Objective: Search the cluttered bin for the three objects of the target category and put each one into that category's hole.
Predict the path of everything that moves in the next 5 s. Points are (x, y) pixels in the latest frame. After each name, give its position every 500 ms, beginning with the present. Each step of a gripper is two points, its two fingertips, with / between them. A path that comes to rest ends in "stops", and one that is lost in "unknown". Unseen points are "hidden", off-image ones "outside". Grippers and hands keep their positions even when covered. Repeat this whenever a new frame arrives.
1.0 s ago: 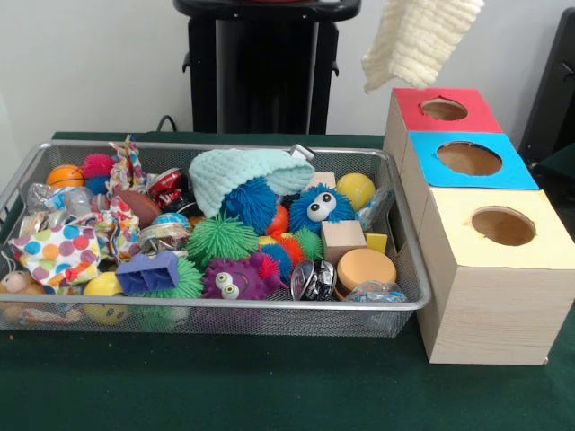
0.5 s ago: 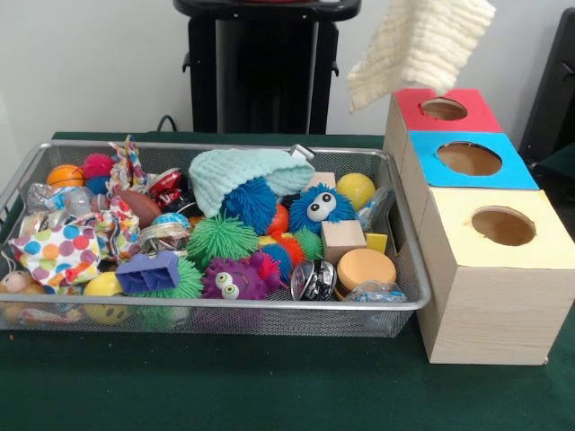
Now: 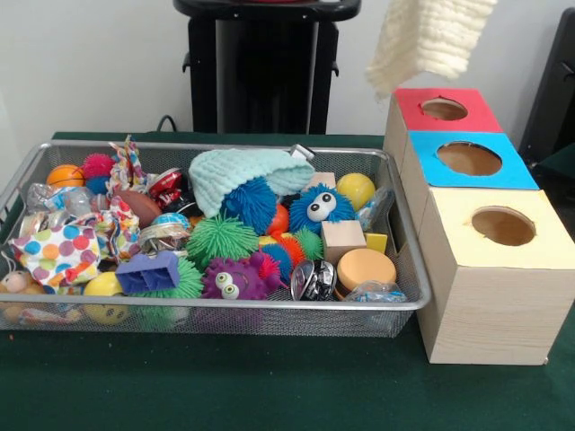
cream knitted cloth: (429, 30) (388, 32) (304, 38) (221, 58) (221, 68) (204, 73) (185, 71) (138, 57) (128, 63) (175, 92) (169, 100)
gripper: outside outside outside (218, 16)/(214, 15) (213, 32)/(210, 32) (195, 36)/(192, 36) (170, 34)/(167, 33) (126, 19)/(123, 18) (122, 26)/(119, 26) (166, 54)/(162, 54) (157, 57)/(153, 57)

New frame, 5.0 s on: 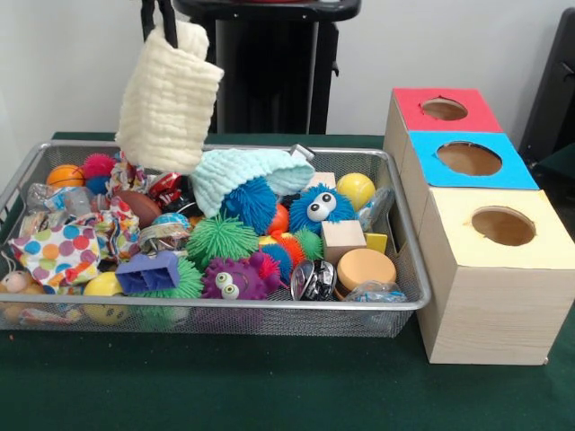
cream knitted cloth: (169, 100) (139, 80) (64, 36) (113, 43) (111, 46) (111, 25) (62, 14) (35, 9) (22, 7) stops
gripper: (157, 57)/(153, 57) (107, 22)/(103, 22) outside outside outside outside outside outside outside outside outside

